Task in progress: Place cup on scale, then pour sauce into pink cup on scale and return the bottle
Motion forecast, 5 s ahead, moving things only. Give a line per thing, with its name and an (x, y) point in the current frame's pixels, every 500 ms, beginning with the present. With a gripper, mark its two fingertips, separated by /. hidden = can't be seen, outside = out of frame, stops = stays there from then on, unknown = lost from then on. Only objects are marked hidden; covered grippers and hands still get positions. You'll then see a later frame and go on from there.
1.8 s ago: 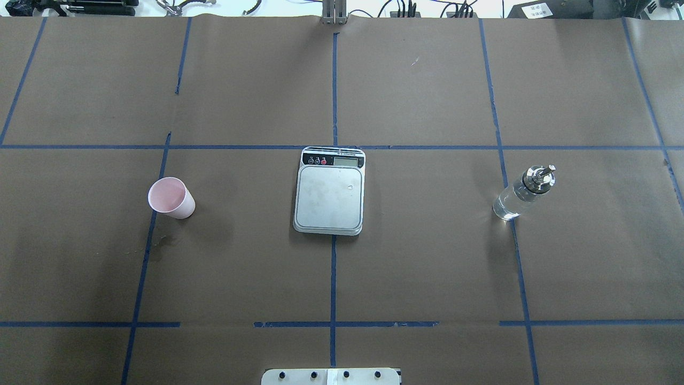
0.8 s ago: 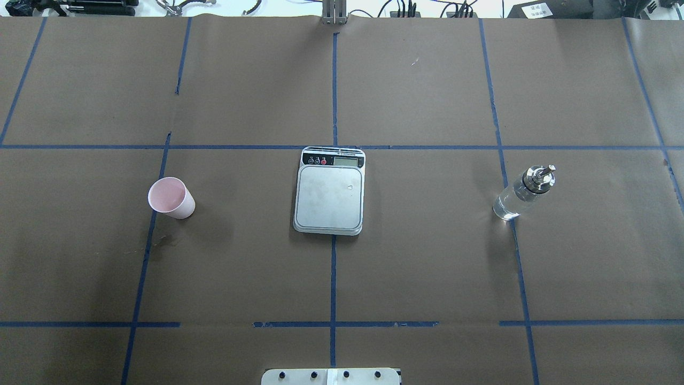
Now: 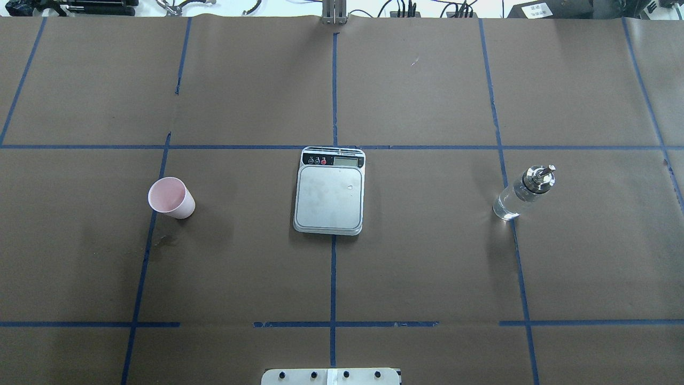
pink cup: (172, 199) (172, 199) (172, 199) (172, 199) (173, 199) (179, 198) (226, 177) (286, 171) (313, 176) (323, 182) (334, 188)
robot's left gripper: outside (63, 169)/(98, 173) (131, 179)/(169, 181) (133, 183)/(170, 186) (139, 192)/(172, 194) (163, 199)/(168, 200) (208, 179)/(209, 179) (275, 177)/(276, 177) (307, 179)/(309, 178) (313, 188)/(314, 188) (315, 191)/(318, 191)

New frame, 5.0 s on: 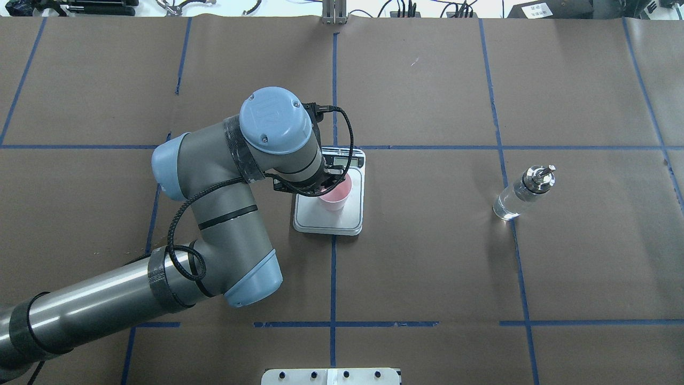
robot's left gripper: (315, 191)/(318, 191) (317, 187)/(325, 186) (290, 160)/(313, 156) (278, 156)/(302, 152) (274, 154)/(298, 150) stops
robot's right gripper: outside (683, 155)/outside (651, 157)/(670, 146) (615, 180)/(637, 168) (549, 228)/(577, 217) (513, 225)/(544, 222) (501, 225)/(537, 222) (504, 215)/(543, 213) (508, 204)/(548, 203) (503, 200)/(543, 200) (495, 199)/(534, 199)

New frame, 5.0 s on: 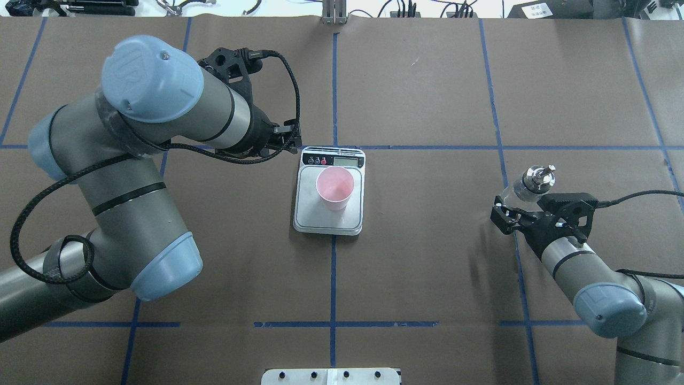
clear glass bottle with metal spout: (524, 194) (524, 194) (524, 194) (524, 194) (521, 193) (512, 189) (484, 182) (437, 168) (418, 157) (410, 153) (412, 154)
robot's left gripper: (269, 153)/(294, 148) (268, 154)/(293, 149) (268, 153)/(293, 149) (267, 153)/(292, 148) (267, 152)/(292, 147) (267, 152)/(292, 147) (244, 146)/(270, 142) (222, 141)/(248, 139) (206, 145)/(231, 142) (200, 148)/(226, 145) (200, 150)/(226, 147)
robot's right gripper: (495, 199)/(534, 198) (495, 199)/(533, 198) (491, 196)/(528, 195) (492, 194)/(527, 192) (494, 190)/(524, 189) (492, 185)/(520, 183) (462, 176)/(491, 171) (418, 163)/(447, 155) (403, 159)/(430, 146) (405, 159)/(429, 144) (410, 158)/(428, 138)

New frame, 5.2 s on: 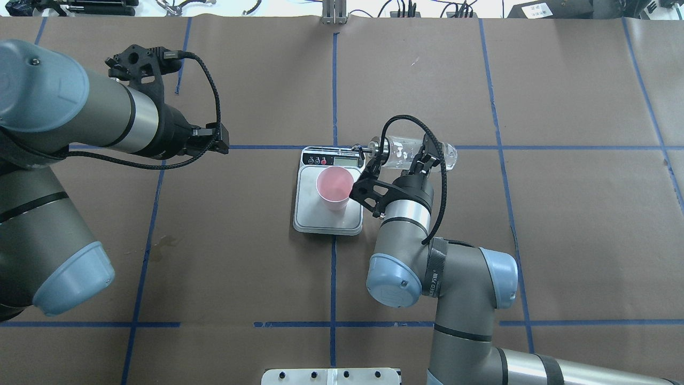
clear glass bottle with metal spout: (413, 154) (412, 153) (411, 150) (412, 146) (413, 141) (413, 137) (413, 133) (414, 130) (416, 126) (421, 134) (415, 141)
robot's right gripper: (411, 157)/(427, 136) (414, 155)/(425, 133) (415, 152)/(420, 131) (419, 145)/(418, 124) (422, 139)/(416, 118) (423, 136)/(414, 115) (422, 133)/(413, 112) (422, 126)/(415, 104) (425, 124)/(422, 100) (425, 135)/(433, 110) (414, 144)/(436, 124)

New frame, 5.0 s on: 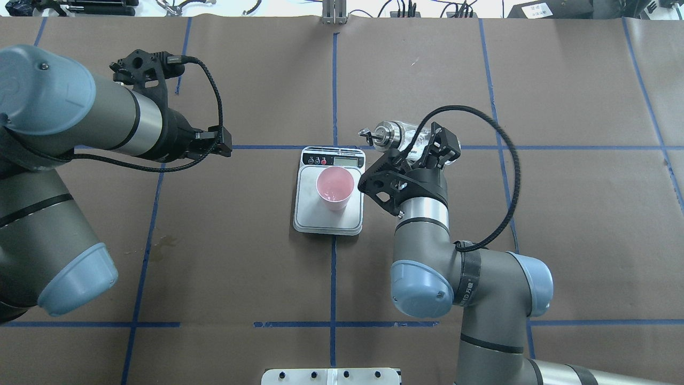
clear glass bottle with metal spout: (415, 142) (412, 150) (447, 157) (499, 160) (508, 168) (513, 172) (516, 181) (517, 188) (517, 191) stops
robot's right gripper: (411, 145)/(435, 126) (392, 153)/(424, 147) (424, 151)/(453, 156) (474, 158)/(502, 165) (487, 167)/(514, 173) (492, 169)/(519, 176) (491, 177)/(518, 185) (492, 183)/(519, 190) (493, 184)/(520, 191) (485, 189)/(523, 198) (478, 210)/(519, 217)

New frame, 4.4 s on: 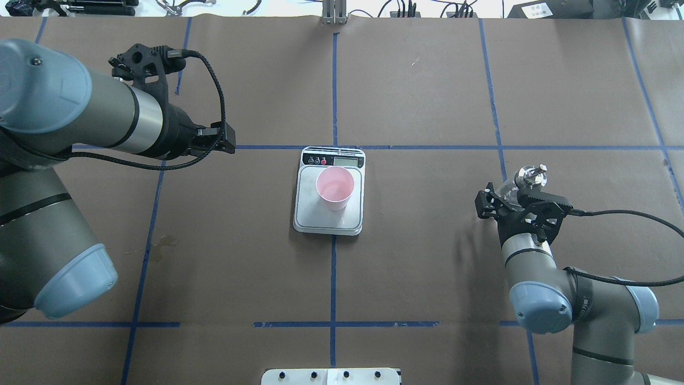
robot's left gripper: (204, 151)/(232, 148) (203, 151)/(232, 148) (202, 153)/(230, 149) (186, 151)/(214, 152) (126, 126)/(153, 134) (48, 81)/(74, 94) outside outside outside outside outside
robot's right gripper: (488, 186)/(522, 195) (478, 204)/(517, 211) (493, 229)/(535, 234) (522, 241)/(566, 243) (554, 238)/(601, 233) (589, 225)/(635, 213) (653, 188)/outside outside outside outside outside

